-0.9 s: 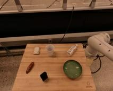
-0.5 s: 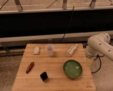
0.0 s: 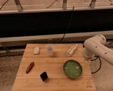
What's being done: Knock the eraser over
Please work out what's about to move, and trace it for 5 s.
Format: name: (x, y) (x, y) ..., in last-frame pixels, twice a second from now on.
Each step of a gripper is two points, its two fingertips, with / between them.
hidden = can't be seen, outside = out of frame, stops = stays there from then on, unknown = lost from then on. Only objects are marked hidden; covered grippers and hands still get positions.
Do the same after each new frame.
robot's right gripper: (85, 67)/(81, 55) (82, 69)/(78, 56) (78, 72)/(73, 59) (75, 75)/(68, 62) (72, 77)/(65, 64) (69, 79)/(62, 66) (67, 80)/(59, 68) (65, 81)/(56, 69) (63, 82)/(54, 70) (61, 83)/(51, 71) (57, 83)/(48, 72)

